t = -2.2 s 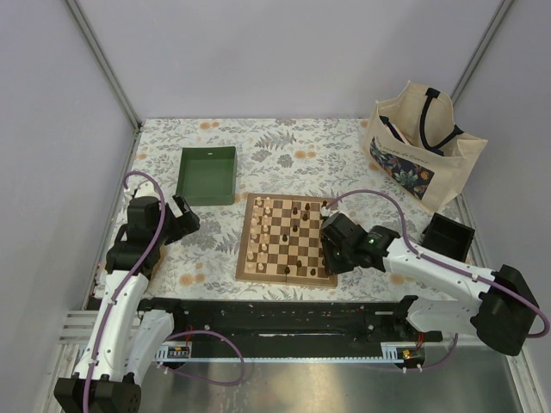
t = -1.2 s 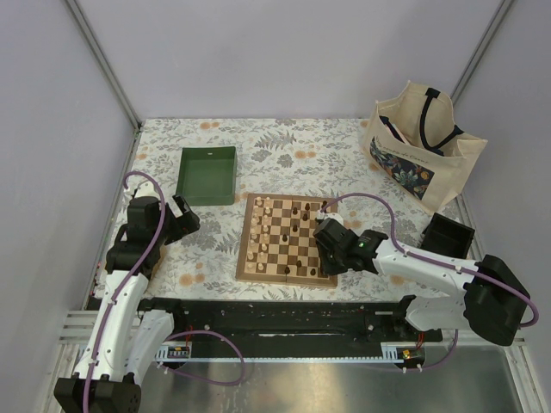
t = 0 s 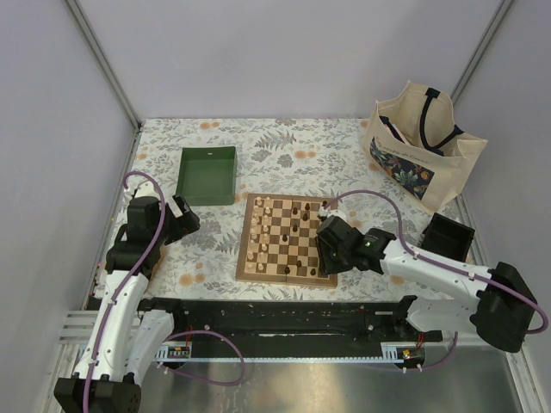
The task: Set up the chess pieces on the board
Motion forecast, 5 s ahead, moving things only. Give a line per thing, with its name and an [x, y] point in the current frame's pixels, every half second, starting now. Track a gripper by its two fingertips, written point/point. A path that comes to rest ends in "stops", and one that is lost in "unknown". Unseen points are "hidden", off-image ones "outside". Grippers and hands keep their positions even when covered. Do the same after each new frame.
robot's right gripper: [320, 269]/[330, 266] [311, 255]/[321, 253] [296, 212]/[306, 211] [302, 216]/[311, 215] [301, 205]/[309, 204] [304, 207]/[311, 206] [308, 205]/[311, 204] [310, 203]/[312, 203] [312, 202]/[314, 202] stops

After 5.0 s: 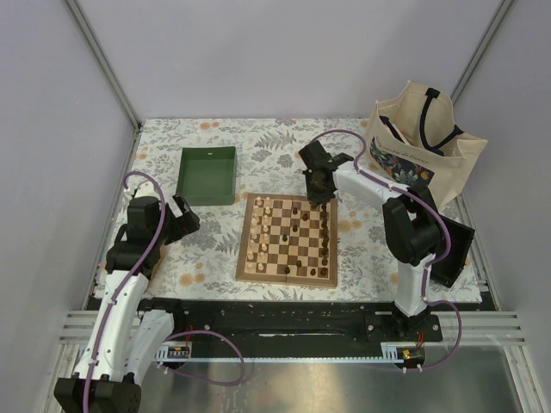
robot's right gripper: [315, 203]/[317, 203] [316, 203]/[318, 203] [311, 205]/[319, 204] [308, 196]/[317, 195] [299, 211]/[309, 209] [301, 217]/[310, 215] [304, 216]/[309, 215] [310, 213]/[312, 212] [313, 211]/[316, 211] stops

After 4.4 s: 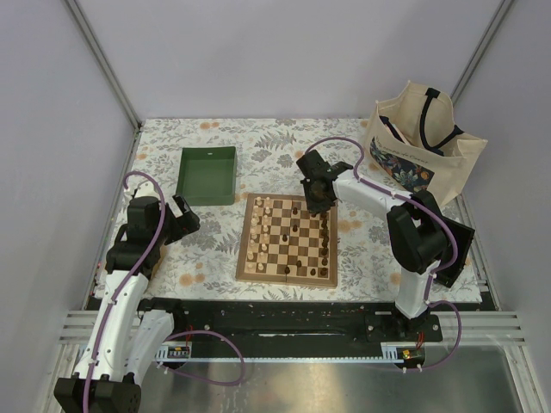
dark pawn: [294, 210] [294, 210] [294, 210] [294, 210] [294, 210] [294, 210] [294, 210] [294, 210] [294, 210] [305, 212] [312, 219]
robot's right gripper: [314, 212]/[317, 212] [314, 212]/[317, 211] [313, 213]/[319, 212] [308, 205]/[317, 204] [297, 201]/[307, 200] [290, 206]/[300, 204] [292, 208]/[299, 207] [293, 208]/[298, 207] [294, 209]/[297, 208] [304, 212]/[307, 211] [312, 219]/[314, 219]

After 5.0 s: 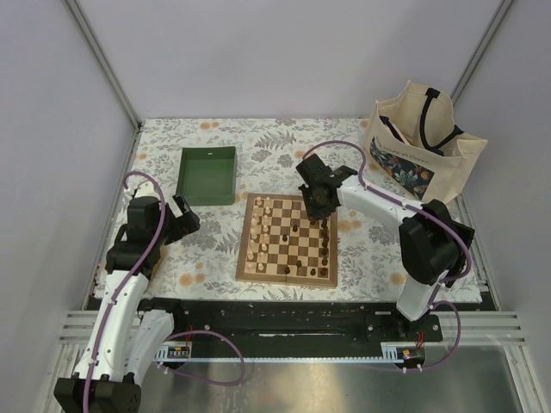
dark pawn: [295, 228] [295, 228] [295, 228] [295, 228] [295, 228] [295, 228] [295, 228] [295, 228] [298, 229] [306, 232] [312, 232]
robot's right gripper: [312, 219]/[314, 219] [312, 220]/[315, 220] [313, 221]/[316, 220] [311, 222]/[318, 220] [305, 216]/[314, 214] [293, 226]/[303, 223] [291, 227]/[300, 225] [293, 226]/[297, 225] [296, 227]/[299, 226] [306, 230]/[309, 229] [313, 229]/[315, 229]

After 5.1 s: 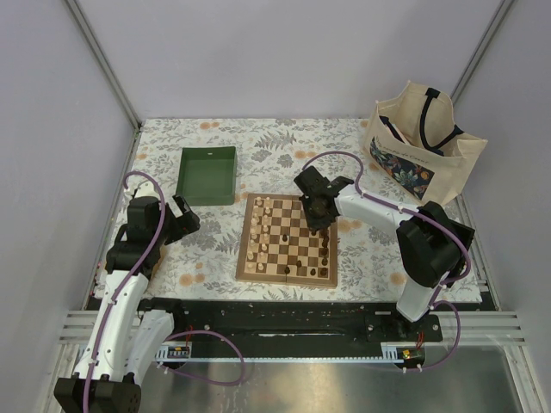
dark pawn: [285, 237] [285, 237] [285, 237] [285, 237] [285, 237] [285, 237] [285, 237] [285, 237] [292, 238] [305, 238] [312, 239]
robot's right gripper: [313, 229]/[316, 228] [313, 229]/[316, 228] [311, 228]/[318, 227] [299, 223]/[311, 220] [280, 234]/[292, 231] [278, 236]/[289, 232] [278, 235]/[287, 232] [281, 237]/[287, 235] [286, 236]/[288, 235] [306, 238]/[308, 237] [311, 235]/[313, 235]

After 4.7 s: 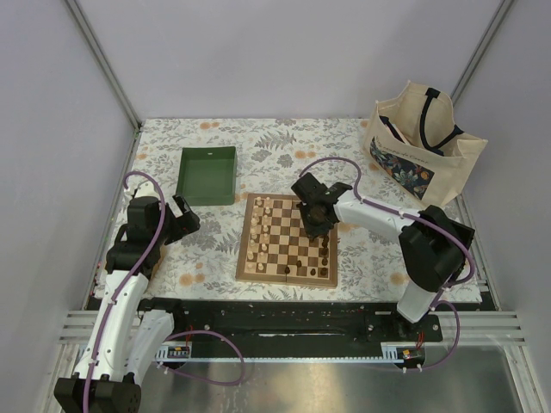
robot's right gripper: [310, 236]/[313, 236] [312, 238]/[315, 237] [312, 239]/[317, 238] [309, 238]/[317, 236] [302, 241]/[311, 239] [293, 253]/[302, 251] [295, 259]/[304, 256] stops

